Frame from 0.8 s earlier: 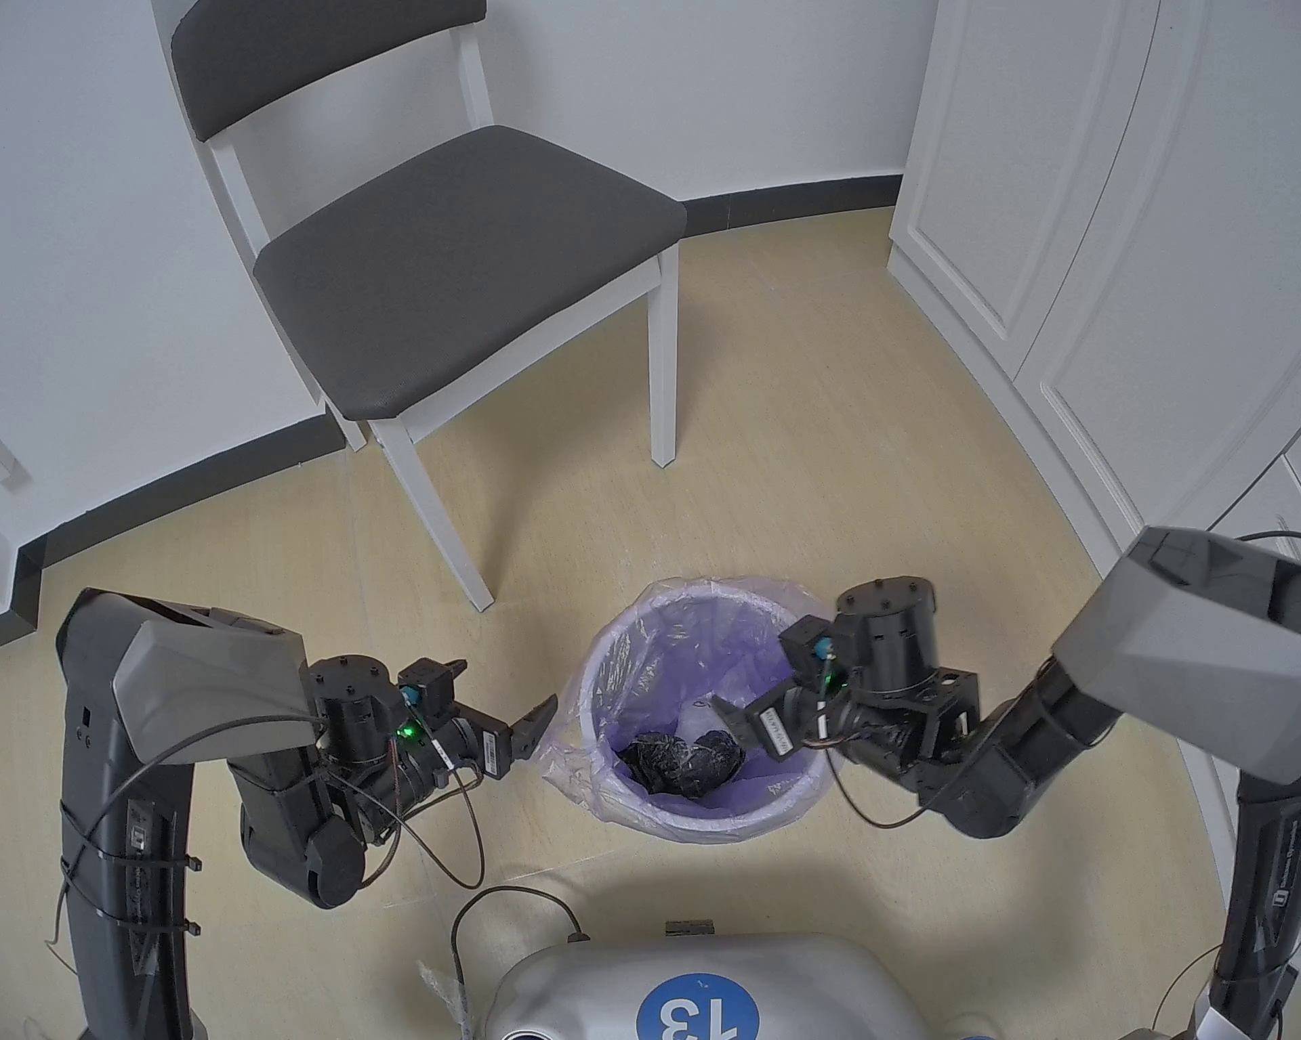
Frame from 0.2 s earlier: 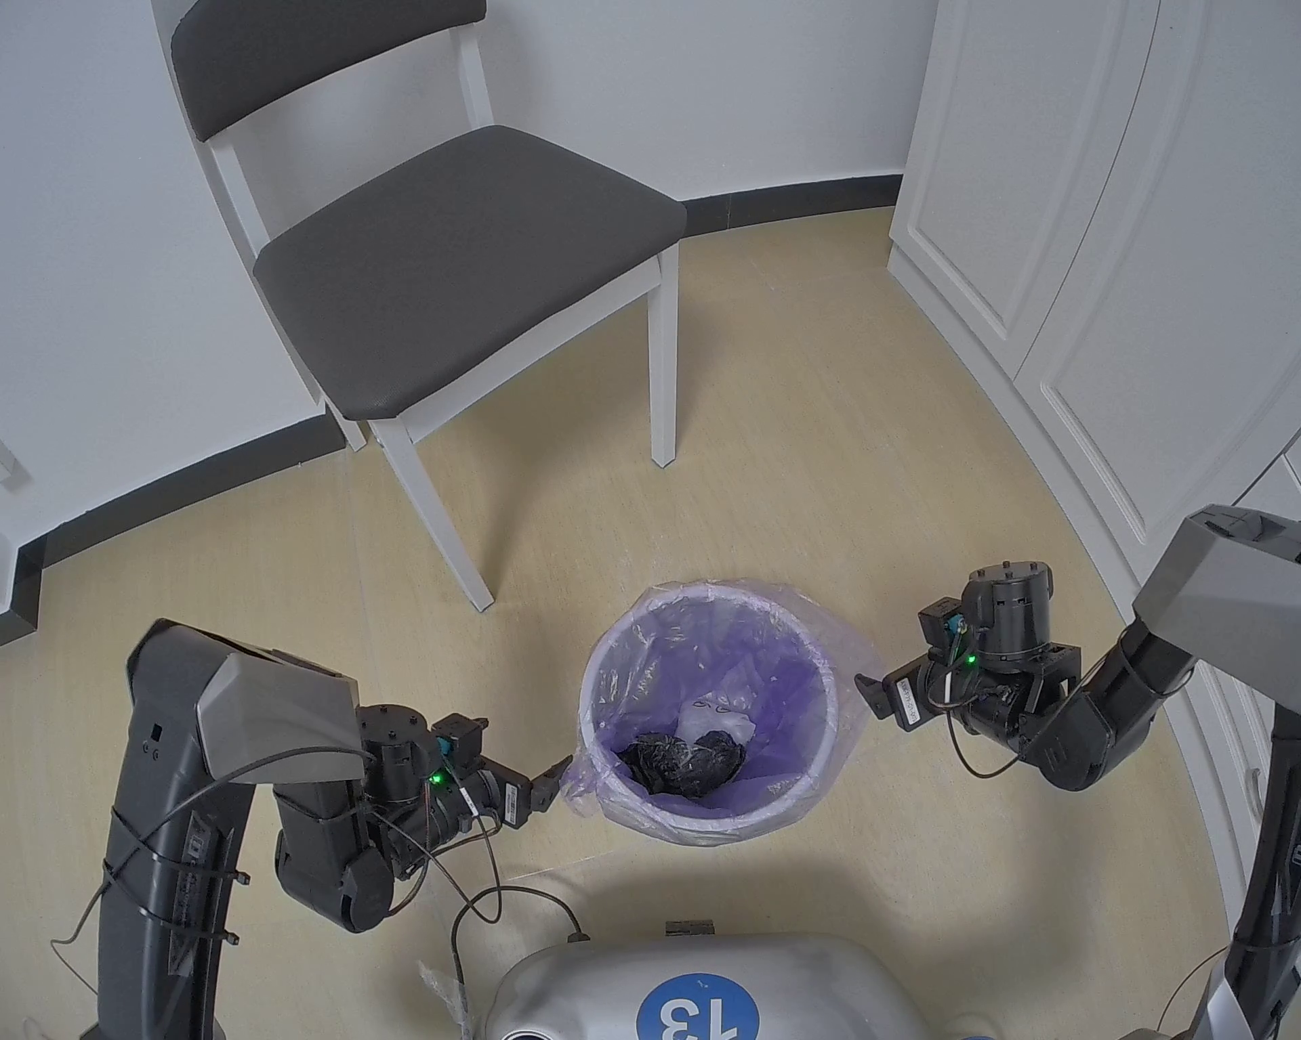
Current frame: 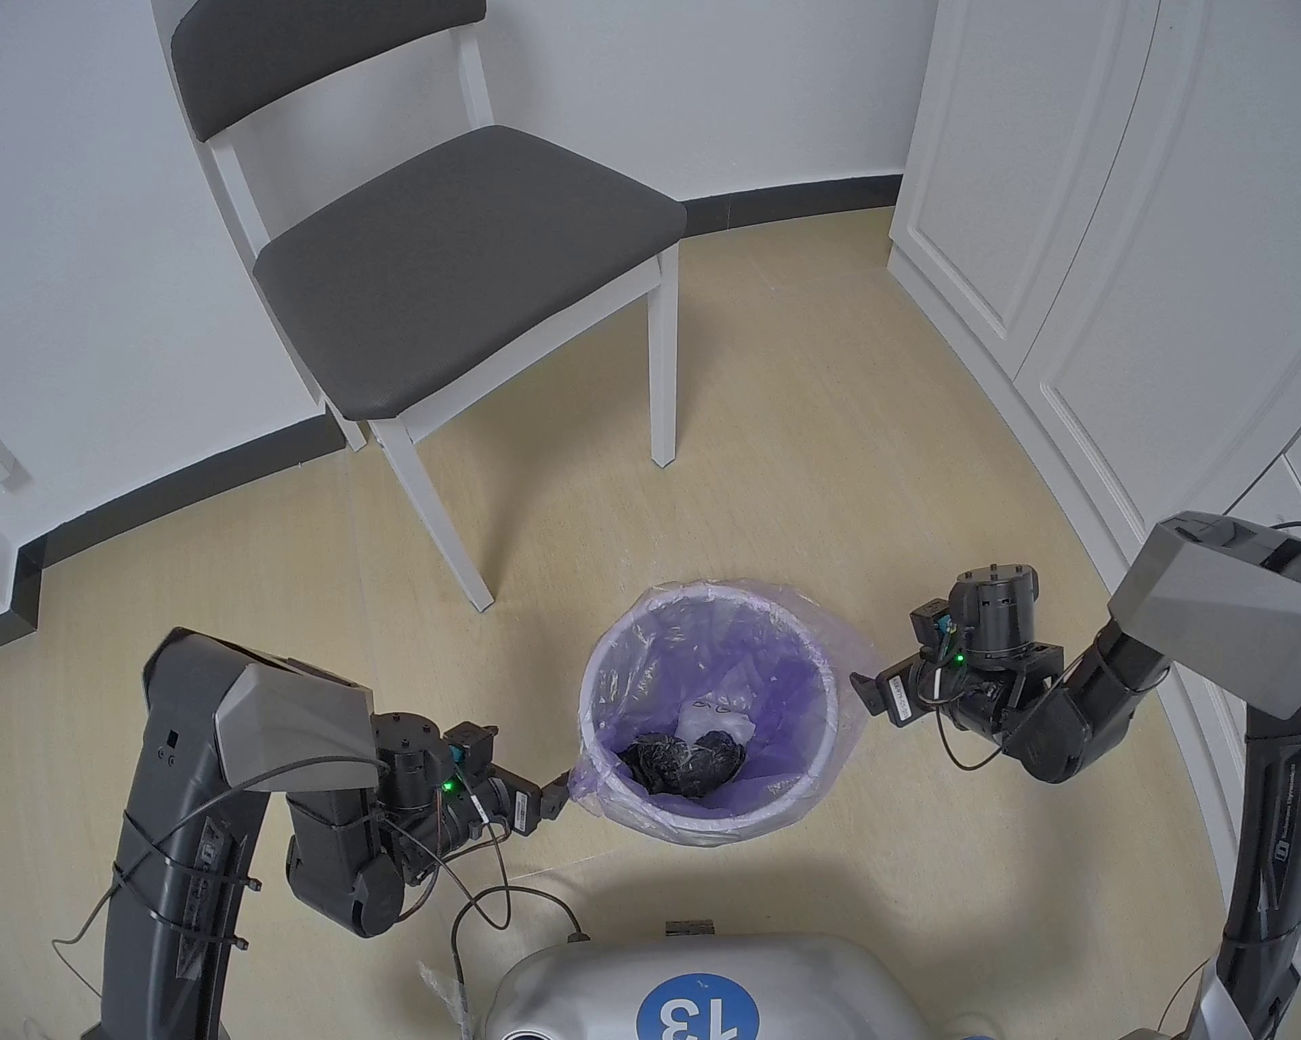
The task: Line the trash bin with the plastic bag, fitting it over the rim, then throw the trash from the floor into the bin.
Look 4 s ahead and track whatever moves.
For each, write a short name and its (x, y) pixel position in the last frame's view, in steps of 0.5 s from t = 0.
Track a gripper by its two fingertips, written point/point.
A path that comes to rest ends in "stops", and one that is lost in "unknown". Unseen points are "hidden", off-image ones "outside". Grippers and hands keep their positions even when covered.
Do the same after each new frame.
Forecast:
translucent purple plastic bag: (716, 713) (695, 710) stops
robot's left gripper: (502, 737)/(582, 776) (507, 744)/(586, 784) (486, 744)/(567, 783) (359, 667)/(453, 698) (184, 586)/(285, 610) (50, 683)/(124, 730) (85, 881)/(179, 934) (68, 873)/(160, 919) (66, 871)/(159, 918)
robot's right gripper: (850, 674)/(930, 633) (790, 671)/(863, 632) (835, 674)/(909, 635) (976, 578)/(1064, 551) (1200, 510)/(1276, 508) outside (1252, 839)/outside (1222, 880)/(1285, 829) (1230, 869)/(1300, 823)

